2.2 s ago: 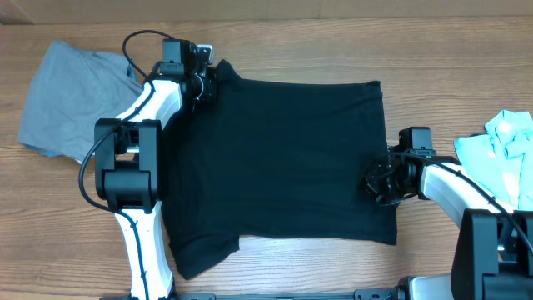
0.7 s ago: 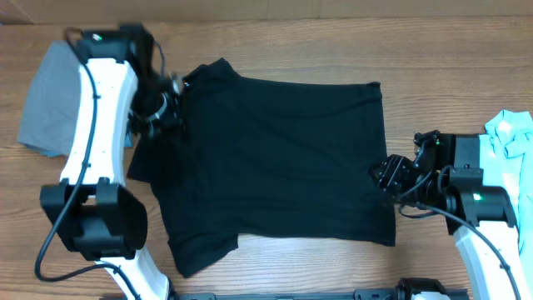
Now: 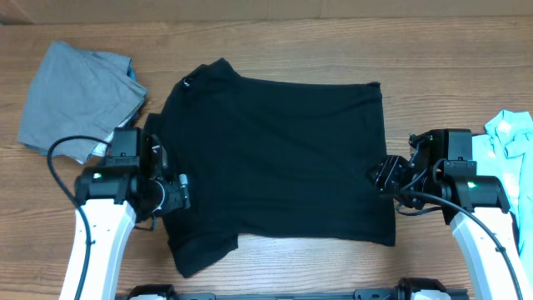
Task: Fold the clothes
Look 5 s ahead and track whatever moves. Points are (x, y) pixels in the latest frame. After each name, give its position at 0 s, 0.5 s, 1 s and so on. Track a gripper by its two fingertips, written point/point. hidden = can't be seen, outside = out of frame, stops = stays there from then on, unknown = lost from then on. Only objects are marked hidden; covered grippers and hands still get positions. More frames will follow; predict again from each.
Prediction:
robot's left gripper: (159, 207)/(187, 198) (158, 226)/(168, 219) (152, 220)/(152, 220) (133, 211)/(149, 195) (160, 199)/(161, 199) (130, 196)/(142, 186) (144, 199)/(154, 191) (142, 211)/(161, 196) (158, 240)/(174, 222) (165, 251)/(180, 234) (173, 261)/(187, 246)
robot's right gripper: (370, 177)/(386, 187) (370, 181)/(386, 190) (370, 181)/(386, 190) (373, 180)/(389, 190) (372, 182)/(388, 192) (372, 175)/(388, 184) (366, 180)/(382, 190) (373, 184)/(394, 196) (373, 186)/(394, 199) (373, 181)/(395, 195) (374, 180)/(397, 194)

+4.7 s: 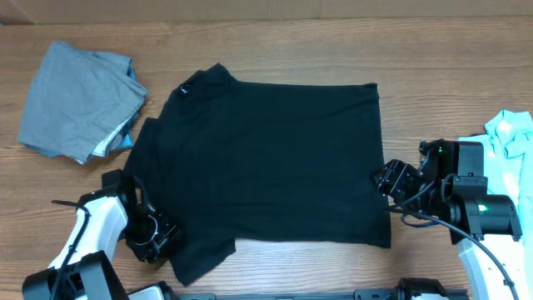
black t-shirt: (261, 164) (261, 164) (261, 164) (261, 164) (261, 164) (262, 159) (262, 157) (262, 157) (262, 155) (261, 152) (261, 148)
robot's left gripper: (171, 253)/(185, 238) (175, 263)/(189, 248) (182, 262)/(188, 256) (180, 268)/(193, 254) (190, 260)/(190, 259) (174, 207)/(174, 207) (172, 210)/(172, 210) (171, 211)/(171, 211) (171, 211)/(171, 211) (172, 217)/(173, 216) (169, 201)/(170, 201)
robot's right gripper: (374, 180)/(396, 193) (374, 180)/(397, 193) (374, 180)/(397, 193) (374, 180)/(397, 194) (374, 180)/(397, 194) (375, 183)/(402, 204) (377, 216)/(393, 234) (373, 241)/(385, 257) (376, 253)/(376, 254) (390, 217)/(390, 217) (390, 213)/(390, 213)

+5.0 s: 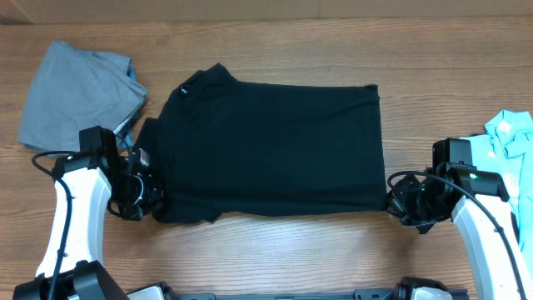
robot's left gripper: (169, 201)/(170, 201) (161, 209)/(186, 192) (183, 230)/(202, 218) (181, 219)/(192, 212) (189, 215)/(189, 215) (179, 209)/(184, 207) (168, 213)/(180, 207) (179, 212)/(180, 212) (180, 190)/(180, 190) (173, 175)/(174, 175) (168, 152)/(168, 152)
robot's right gripper: (390, 213)/(390, 213) (390, 210)/(391, 210) (390, 208)/(391, 208) (390, 207)/(391, 208) (391, 207)/(391, 208) (394, 207)/(395, 208) (394, 206)/(395, 207) (394, 206)/(395, 207) (395, 206)/(396, 207) (398, 200)/(398, 200) (392, 182)/(392, 183)

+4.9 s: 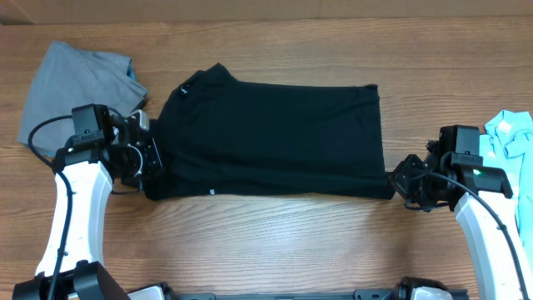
robot's left gripper: (170, 158)/(170, 158) (161, 147)/(161, 147) (148, 150)/(167, 143) (149, 167)/(174, 157) (159, 169)/(182, 160) (159, 166)/(181, 157) (158, 165)/(181, 156) (158, 165)/(182, 156) (176, 164)/(199, 159) (198, 161)/(203, 159) (193, 130)/(202, 128)
robot's right gripper: (394, 185)/(394, 185) (387, 169)/(387, 169) (383, 158)/(395, 168) (384, 159)/(397, 169) (369, 167)/(383, 179) (370, 172)/(374, 175) (374, 157)/(376, 159) (380, 136)/(388, 144) (371, 160)/(381, 168) stops

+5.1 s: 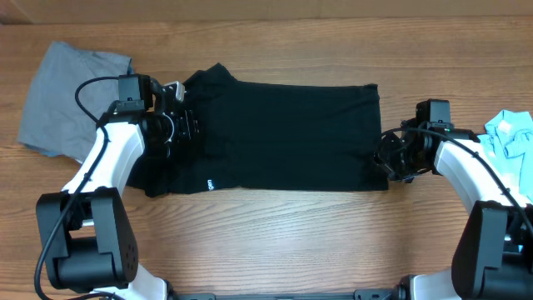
robot's left gripper: (189, 131)/(205, 127) (202, 146)/(211, 144) (213, 130)/(214, 130) (208, 142)/(219, 139) (210, 137)/(211, 137) (214, 119)/(215, 119) (187, 136)/(201, 129) (165, 141)/(180, 134) (178, 131)/(194, 132) (184, 134)/(192, 135) (181, 135)/(186, 136)
robot's right gripper: (370, 162)/(379, 170) (370, 163)/(380, 171) (370, 163)/(380, 171) (371, 166)/(382, 174) (372, 167)/(383, 175) (372, 167)/(383, 175) (372, 168)/(384, 178) (372, 169)/(385, 179) (371, 168)/(385, 179) (370, 172)/(385, 183) (370, 172)/(385, 184)

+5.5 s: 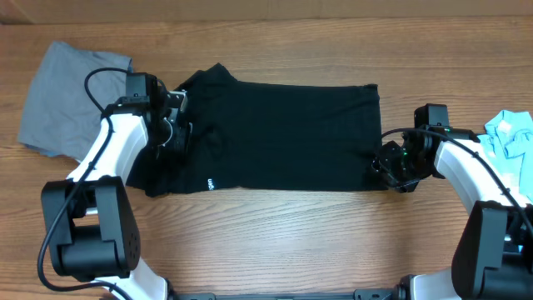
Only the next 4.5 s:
robot's left gripper: (172, 138)/(192, 140) (173, 134)/(189, 135) (183, 139)/(183, 139) (173, 129)/(184, 130) (173, 143)/(184, 143) (186, 144)/(186, 144) (183, 108)/(183, 108) (183, 96)/(199, 97) (155, 144)/(176, 140) (160, 171)/(168, 168)

